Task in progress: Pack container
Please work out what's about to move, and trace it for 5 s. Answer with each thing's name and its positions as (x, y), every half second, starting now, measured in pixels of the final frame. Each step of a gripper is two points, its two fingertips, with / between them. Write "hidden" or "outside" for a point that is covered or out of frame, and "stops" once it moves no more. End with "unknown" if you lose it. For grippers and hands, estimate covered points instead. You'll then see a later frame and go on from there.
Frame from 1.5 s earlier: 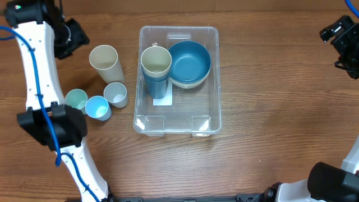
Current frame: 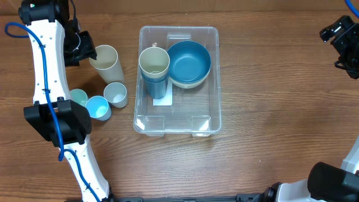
tall cream cup: (107, 65) (117, 49) (127, 33) (136, 28) (144, 38) (147, 52) (155, 56) (155, 59) stops
small pink cup: hidden hidden hidden (67, 122) (67, 122) hidden (67, 122) (67, 122) (67, 122) (67, 122) (61, 116)
robot's left gripper: (81, 64)/(96, 58) (91, 65)/(92, 65) (73, 23)/(73, 23) (121, 32)/(121, 32) (121, 38)/(121, 38) (123, 53)/(125, 53) (98, 52)/(126, 52) (28, 112)/(54, 91) (50, 136)/(65, 118) (57, 137)/(67, 125) (60, 133)/(63, 130)

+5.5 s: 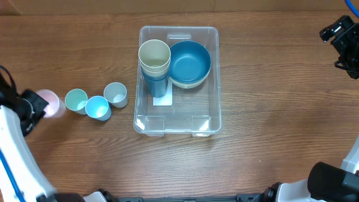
small pink cup: (50, 104) (154, 89) (192, 99) (195, 104) hidden hidden hidden hidden hidden hidden (174, 118)
robot's left gripper: (41, 114)/(42, 114) (144, 88)/(144, 88) (182, 98)/(182, 98) (180, 103)/(180, 103) (181, 107)/(181, 107) (186, 110)/(186, 110) (185, 113)/(185, 113) (185, 110)/(187, 109) (185, 111)/(187, 110) (161, 111)/(164, 110) (79, 121)/(86, 110)

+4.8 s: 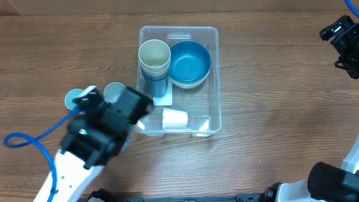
small mint green cup: (77, 101) (77, 101) (77, 102) (78, 103) (77, 104) (76, 104) (67, 95) (96, 79) (142, 99) (156, 113) (156, 111)
robot's left gripper: (111, 122)/(120, 114) (51, 115)/(55, 104) (75, 114)/(77, 109) (73, 113)/(73, 113) (69, 116)/(72, 111) (68, 113)/(69, 110) (58, 103)/(58, 103) (88, 90)/(88, 90) (139, 106)/(139, 106) (146, 120)/(146, 120) (147, 119)/(147, 119)

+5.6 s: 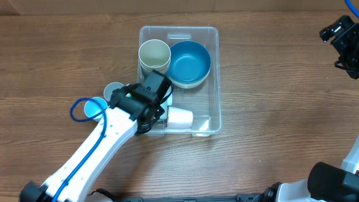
small light blue cup: (98, 109) (98, 109) (98, 109) (106, 107) (116, 104) (153, 104) (174, 108) (196, 111) (201, 112) (200, 117) (199, 117)
clear plastic bin: (178, 81) (178, 81) (178, 81) (178, 81) (178, 81) (178, 81) (178, 81) (178, 81) (178, 83) (178, 88) (178, 88)
robot's left gripper: (143, 120)/(147, 117) (84, 125)/(92, 112) (86, 117)/(93, 107) (94, 118)/(94, 118) (98, 113)/(98, 113) (148, 109)/(149, 109) (178, 112)/(178, 112) (185, 115)/(185, 115) (191, 120)/(191, 120) (185, 130)/(206, 112) (173, 128)/(197, 109)

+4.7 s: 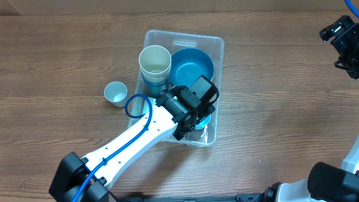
small grey cup: (116, 94) (116, 94) (116, 94) (116, 94) (117, 94) (110, 87) (128, 90) (177, 109) (197, 120) (198, 122) (198, 115)
robot's left gripper: (182, 128)/(204, 109) (154, 133)/(179, 113) (86, 127)/(105, 98) (97, 108)/(116, 87) (100, 116)/(115, 100) (105, 105)/(105, 105) (115, 100)/(115, 100) (172, 118)/(172, 118) (183, 127)/(192, 118) (183, 126)/(196, 115) (165, 123)/(181, 113)

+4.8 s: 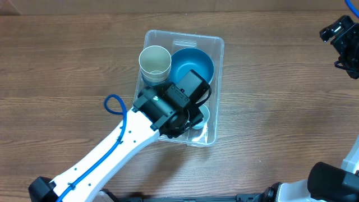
robot's left gripper: (182, 125)/(193, 118) (121, 114)/(139, 98) (54, 107)/(80, 83) stops
robot's right gripper: (322, 32)/(341, 59) (322, 32)/(341, 59) (322, 32)/(341, 58) (325, 26)/(344, 52) (259, 50)/(285, 65) (178, 101)/(209, 100) (156, 119)/(183, 120) (153, 126)/(178, 127) (148, 132)/(173, 130) (158, 130)/(181, 129) (162, 130)/(184, 128)

